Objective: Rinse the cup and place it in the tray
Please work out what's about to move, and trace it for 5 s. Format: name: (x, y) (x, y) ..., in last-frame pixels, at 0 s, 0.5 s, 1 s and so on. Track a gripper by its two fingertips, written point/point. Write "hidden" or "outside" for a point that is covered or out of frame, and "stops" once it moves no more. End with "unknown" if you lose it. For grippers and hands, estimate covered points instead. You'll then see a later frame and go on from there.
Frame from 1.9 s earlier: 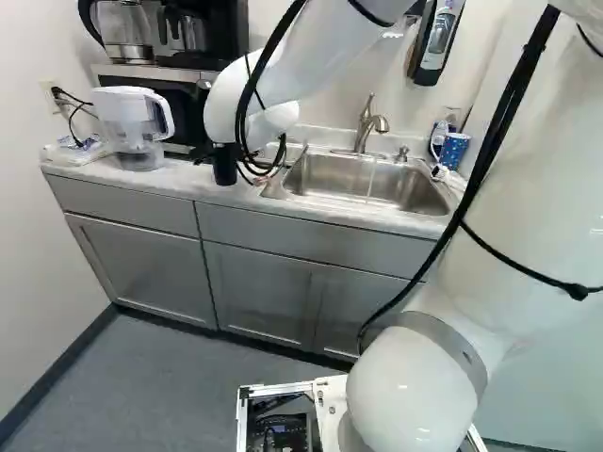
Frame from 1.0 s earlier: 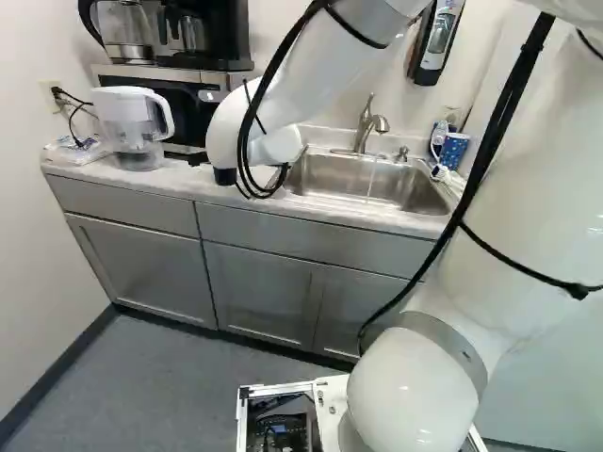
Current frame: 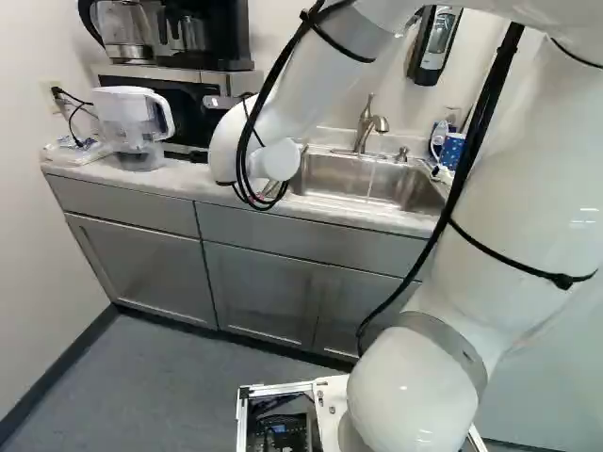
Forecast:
robot gripper: (195, 157)/(246, 162) (212, 158)/(238, 161) (213, 158)/(238, 161) (221, 148)/(247, 151) (236, 135)/(262, 137) (252, 132)/(278, 134) (268, 128)/(293, 131) (283, 127)/(309, 130) (298, 128)/(324, 131) (314, 129)/(339, 132) (327, 133)/(352, 136)

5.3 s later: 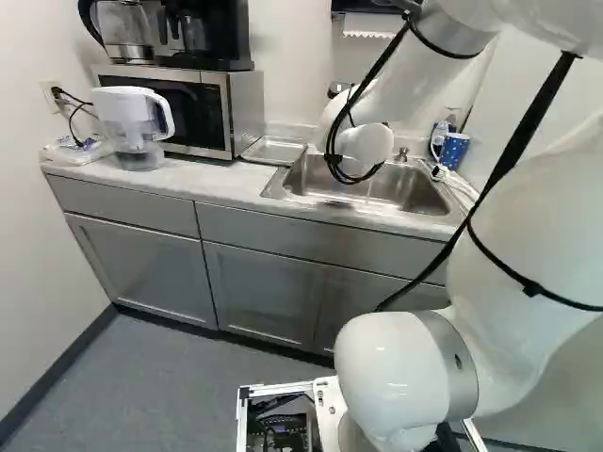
robot gripper: (332, 138)/(357, 141) (337, 148)/(363, 151) (344, 152)/(369, 155) (350, 157)/(376, 159) (356, 160)/(381, 163) (359, 160)/(385, 163) (363, 160)/(388, 163) stops

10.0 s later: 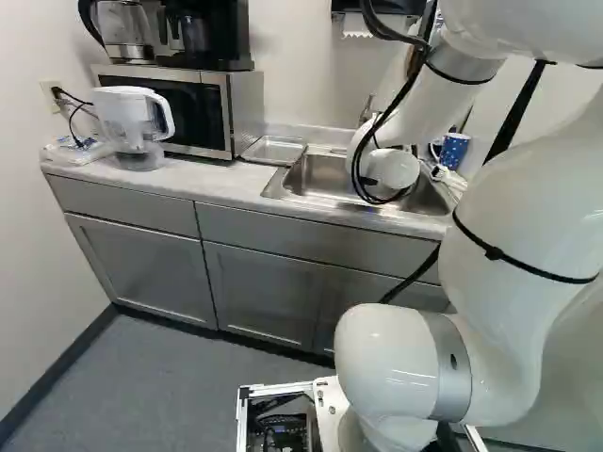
robot gripper: (364, 160)/(389, 163) (353, 160)/(379, 163) (343, 155)/(368, 158) (333, 151)/(358, 153) (325, 140)/(350, 143) (322, 131)/(348, 134) (324, 123)/(350, 126) (325, 118)/(351, 123) (326, 116)/(349, 125) (327, 113)/(347, 127) (330, 110)/(344, 129)

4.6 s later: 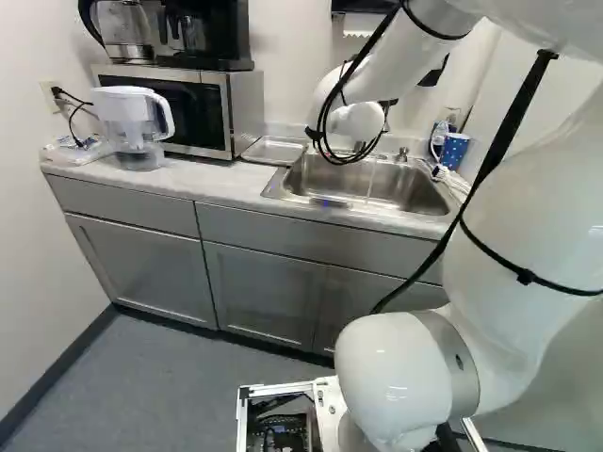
robot gripper: (328, 112)/(347, 127) (331, 109)/(344, 129) (335, 107)/(341, 129) (340, 105)/(337, 129) (344, 106)/(334, 127) (347, 106)/(333, 125) (347, 106)/(333, 125) (347, 106)/(333, 125) (347, 106)/(333, 125) (343, 106)/(336, 127) (337, 106)/(339, 129)

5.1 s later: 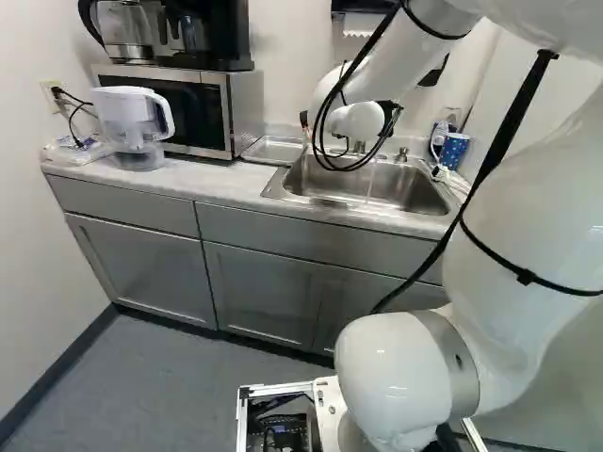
robot gripper: (336, 106)/(340, 129) (332, 109)/(343, 128) (329, 111)/(346, 127) (327, 115)/(349, 126) (326, 117)/(350, 124) (325, 120)/(350, 122) (318, 119)/(344, 121) (303, 117)/(329, 120) (289, 117)/(313, 120) (276, 119)/(300, 122) (270, 123)/(294, 126)

